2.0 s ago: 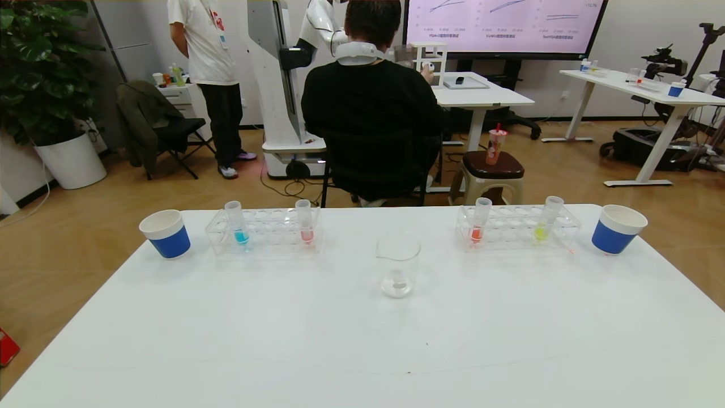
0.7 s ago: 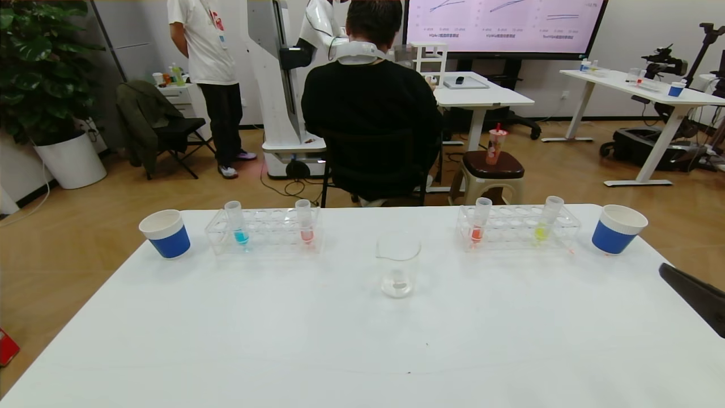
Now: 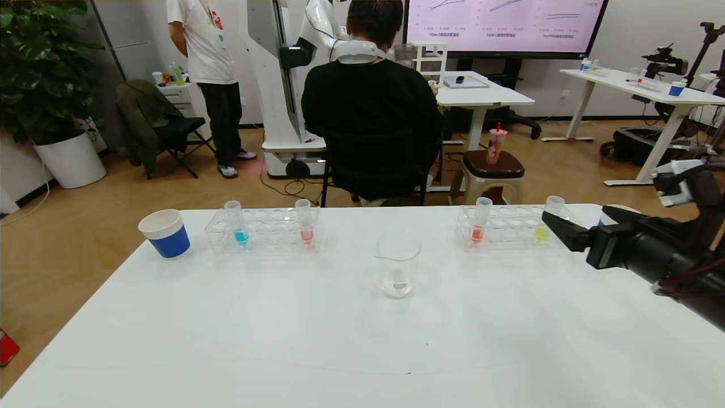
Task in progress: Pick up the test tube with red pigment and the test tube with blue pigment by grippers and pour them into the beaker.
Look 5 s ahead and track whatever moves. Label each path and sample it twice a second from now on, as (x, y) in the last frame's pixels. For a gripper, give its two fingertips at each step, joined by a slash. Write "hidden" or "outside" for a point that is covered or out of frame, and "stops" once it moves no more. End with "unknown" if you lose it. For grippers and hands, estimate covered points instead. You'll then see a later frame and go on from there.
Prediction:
test tube with red pigment: (479, 223) (479, 223) (479, 223) (479, 223) (480, 223) (481, 218) (484, 207) (488, 195) (482, 189) (464, 190) (439, 197)
robot's right gripper: (552, 209)/(608, 206) (491, 225)/(538, 220) (473, 216)/(517, 214) (460, 206)/(501, 205) (458, 205)/(498, 204) (473, 202)/(485, 202) (473, 197)/(484, 196) (477, 183)/(489, 182) (479, 163)/(491, 161) (456, 172)/(466, 163) (425, 197)/(432, 183)

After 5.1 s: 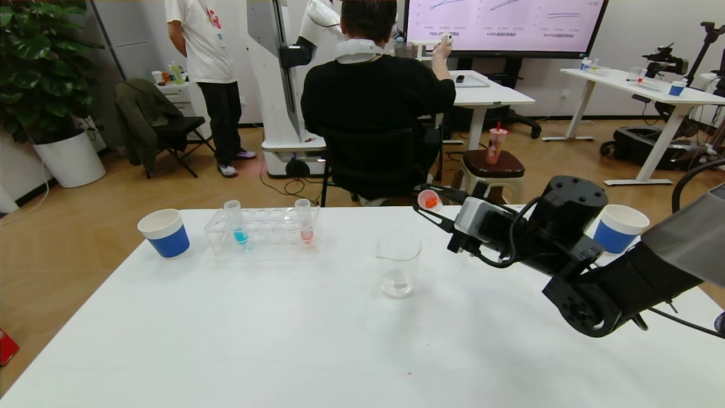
test tube with red pigment: (429, 201) (420, 205) (411, 204) (416, 204) (418, 203) (419, 197) (419, 194) (420, 195) (435, 180) (471, 158) (507, 176)
robot's right gripper: (417, 199)/(424, 184) (406, 205)/(411, 190) (397, 208)/(401, 194) (402, 210)/(405, 198) (404, 209)/(406, 198) (405, 204)/(407, 195) (405, 202)/(405, 195) (403, 205)/(403, 197) (415, 182)/(421, 167) (459, 140)/(472, 128) (495, 163)/(508, 160)

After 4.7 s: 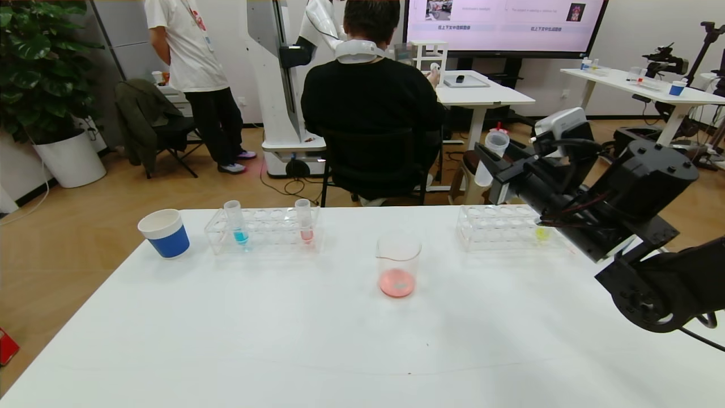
test tube with red pigment: (491, 158) (522, 193) (594, 183) (669, 170) (662, 180) (654, 187) (644, 184) (635, 190) (630, 199) hidden hidden
robot's right gripper: (479, 139)/(493, 133) (513, 170)/(526, 169) (581, 156)/(596, 156) (666, 142)/(683, 144) (656, 165)/(670, 167) (640, 180)/(654, 182) (634, 171)/(648, 173) (626, 178)/(640, 180) (619, 192)/(632, 194) (599, 191)/(647, 199) (584, 168)/(632, 173)

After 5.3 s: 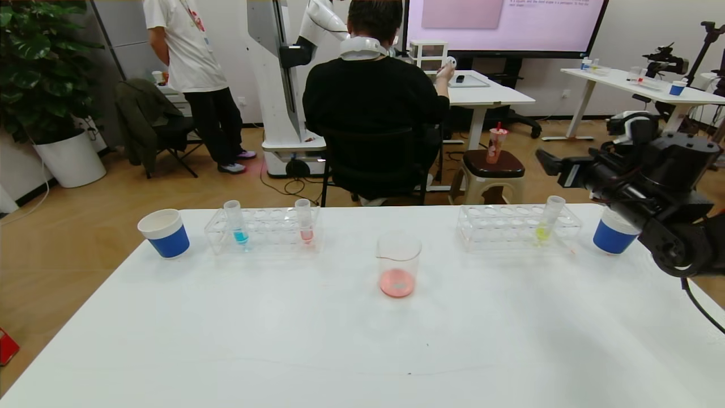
robot's left gripper: outside outside outside outside outside outside outside outside/(31, 403) (46, 230)/(127, 235) (148, 207)/(208, 206) (199, 226)/(249, 222)
robot's right gripper: (546, 147)/(594, 149) (564, 110)/(621, 112) outside outside outside outside stops

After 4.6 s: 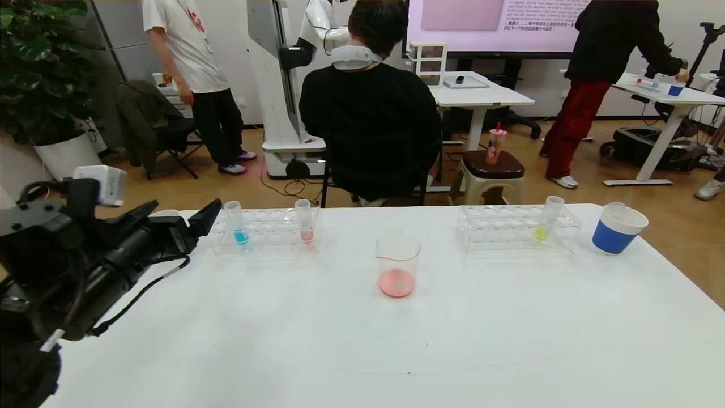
test tube with blue pigment: (238, 224) (238, 224) (237, 224) (236, 224) (236, 224) (235, 224) (232, 213) (224, 183) (284, 163) (358, 167) (377, 180)
robot's left gripper: (159, 207)/(217, 205) (205, 227)/(254, 224) (213, 215)/(257, 210) (214, 213)/(258, 208) (225, 212)/(245, 209) (231, 210)/(242, 209) (227, 201)/(239, 200) (216, 170)/(229, 169) (281, 140)/(295, 143) (371, 151)/(383, 160) (389, 163)/(398, 176)

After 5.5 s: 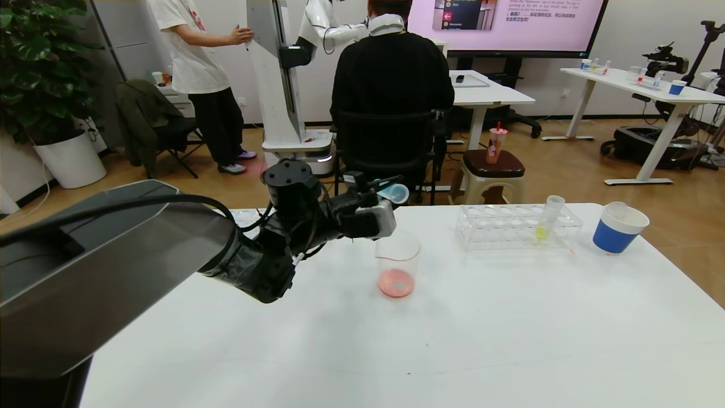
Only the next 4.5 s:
test tube with blue pigment: (392, 193) (384, 192) (384, 196) (385, 202) (385, 202) (385, 199) (379, 181) (365, 159) (334, 176) (303, 185)
robot's left gripper: (405, 180)/(409, 195) (400, 183)/(402, 196) (407, 199)/(407, 211) (404, 202)/(404, 213) (403, 202)/(401, 213) (404, 200)/(402, 210) (407, 197)/(406, 208) (377, 133)/(388, 144) (330, 138)/(344, 137) (306, 160)/(321, 159)

